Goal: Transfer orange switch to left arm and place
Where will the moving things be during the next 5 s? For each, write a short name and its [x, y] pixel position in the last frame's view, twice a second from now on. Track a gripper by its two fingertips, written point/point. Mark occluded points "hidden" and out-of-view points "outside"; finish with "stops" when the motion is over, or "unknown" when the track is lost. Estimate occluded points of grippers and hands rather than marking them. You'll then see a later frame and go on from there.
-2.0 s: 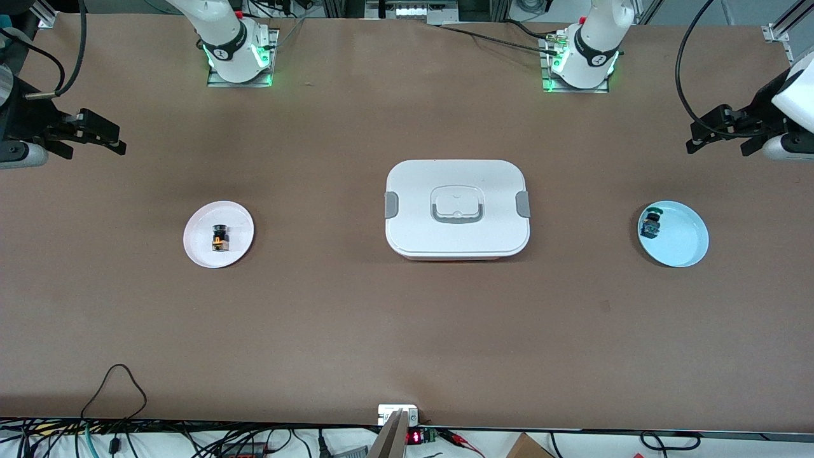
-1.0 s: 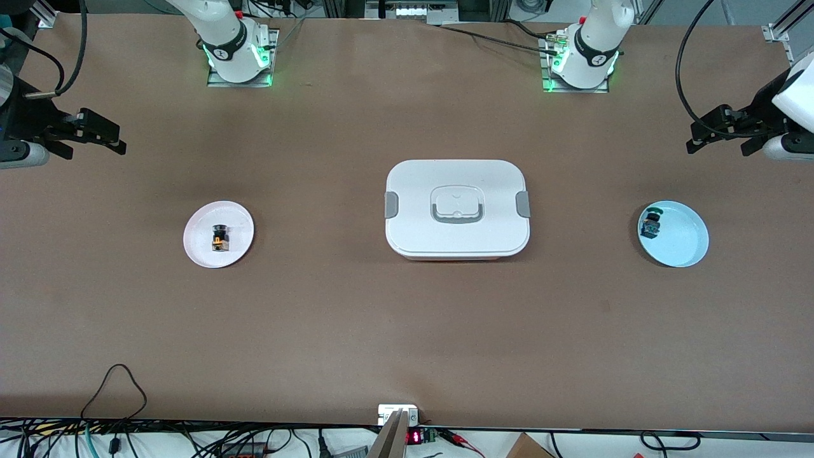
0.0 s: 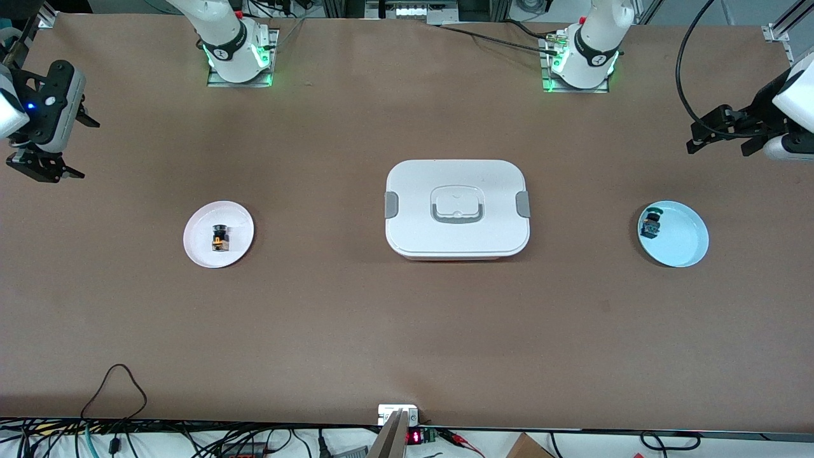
orange and black switch: [220, 238] [220, 238] [220, 238] [220, 238] [220, 238] [220, 238] [218, 237] [188, 229] [112, 169] [135, 167] [176, 157]
robot's right gripper: [79, 175]/[94, 128] [90, 180]/[98, 133] [167, 236]/[168, 198] [193, 250]/[193, 216] [209, 254]/[209, 223] [216, 256]/[216, 225] [218, 252]/[218, 229] [184, 239]/[184, 212] [110, 185]/[111, 151] [130, 184]/[130, 150] [213, 185]/[210, 152]

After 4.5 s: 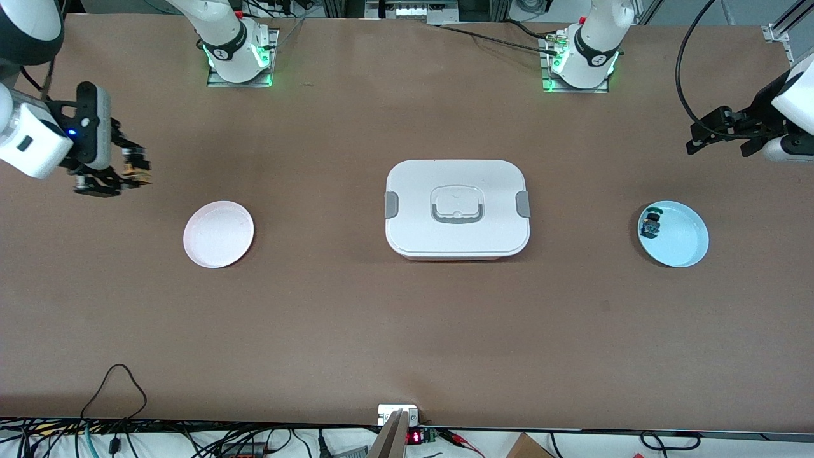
orange and black switch: [136, 167] [178, 156] [219, 146] [267, 149] [315, 154] [368, 156] [437, 147] [458, 150] [472, 153] stops
robot's left gripper: [689, 150]/[740, 153] [689, 150]/[740, 153] [684, 154]/[734, 156] [643, 146]/[685, 153] [616, 148]/[640, 157] [593, 145]/[606, 160] [571, 146]/[567, 165] [533, 161]/[522, 174] [508, 166]/[499, 172] [504, 163]/[496, 165] [483, 151]/[477, 155]
robot's right gripper: [133, 184]/[134, 150] [215, 184]/[212, 151] [232, 164]/[225, 129] [214, 154]/[208, 118] [261, 169]/[258, 131] [373, 179]/[375, 138] [449, 165]/[453, 124] [457, 170]/[462, 129] [475, 174]/[482, 134] stops

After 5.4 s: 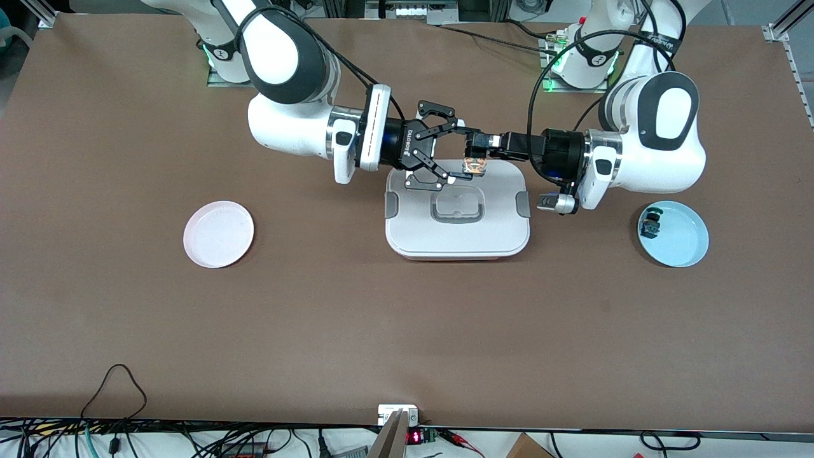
orange and black switch: [474, 155] [474, 155] [474, 156] [474, 157] [475, 158] [481, 161] [487, 163] [514, 163] [566, 162] [610, 168] [663, 172]
robot's left gripper: [473, 140]/[468, 146] [473, 149]/[468, 154] [470, 152]/[464, 156] [462, 153]/[460, 155] [461, 153]/[459, 156] [461, 155]/[459, 158] [471, 159]/[468, 161] [500, 157]/[499, 160] [553, 157]/[554, 160] [597, 164]/[602, 168] [651, 168]/[661, 172]
robot's right gripper: [475, 175]/[481, 135] [475, 175]/[481, 135] [474, 177]/[481, 137] [473, 178]/[480, 139] [472, 180]/[480, 138] [417, 199]/[425, 142] [290, 174]/[283, 118] [208, 148]/[198, 92] [214, 156]/[202, 100] [146, 132]/[161, 82] [111, 130]/[153, 104]

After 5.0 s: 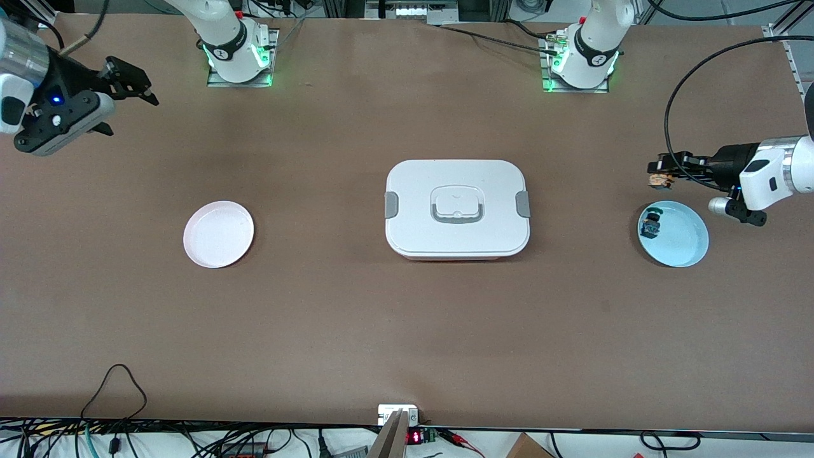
orange and black switch: [661, 172] [686, 180] [716, 185] [707, 186] [704, 197] [711, 207] [714, 218] [702, 226] [693, 229] [685, 232] [685, 237]
robot's left gripper: [648, 168]/[658, 172] [673, 177]/[685, 181] [703, 183]/[717, 186] [698, 181]/[710, 188] [697, 188]/[705, 200] [709, 199]/[714, 212] [715, 211]/[719, 223] [702, 219]/[705, 232] [692, 225]/[693, 237] [683, 226]/[685, 238] [683, 232]/[684, 243]
robot's right gripper: [112, 130]/[153, 102] [67, 139]/[119, 131] [42, 158]/[93, 148] [54, 167]/[104, 155] [54, 170]/[104, 159] stops

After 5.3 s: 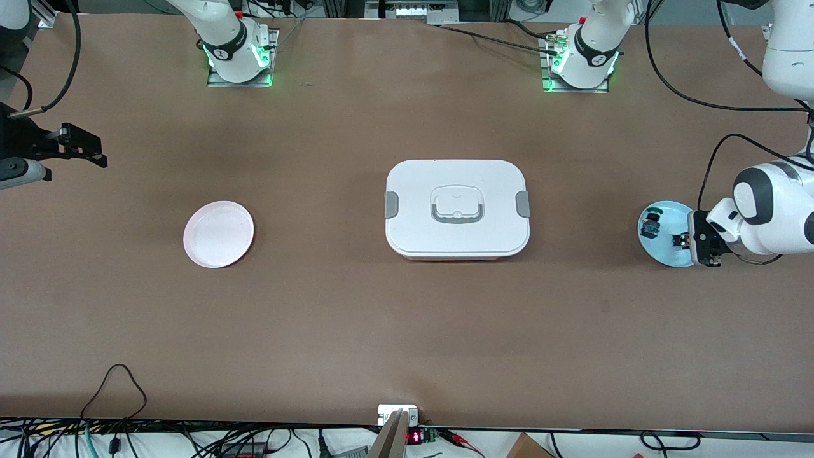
robot's left gripper: [685, 236]/[686, 248] [681, 233]/[682, 244] [694, 222]/[697, 252] [704, 214]/[710, 251] [695, 194]/[709, 233] [665, 172]/[694, 206] [652, 169]/[698, 184] [683, 168]/[731, 172] [678, 162]/[726, 164] [670, 155]/[719, 157] [687, 151]/[736, 150]

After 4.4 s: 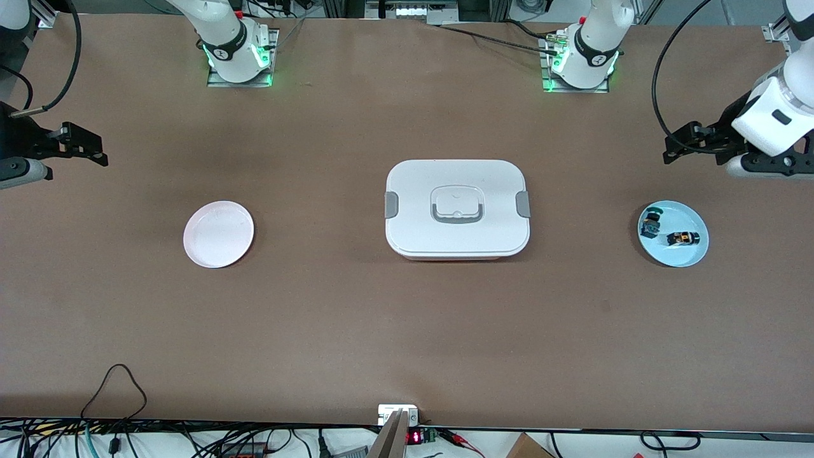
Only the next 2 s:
robot's left gripper: [666, 159]/[714, 161] [683, 151]/[732, 151] [693, 151]/[743, 151] stops

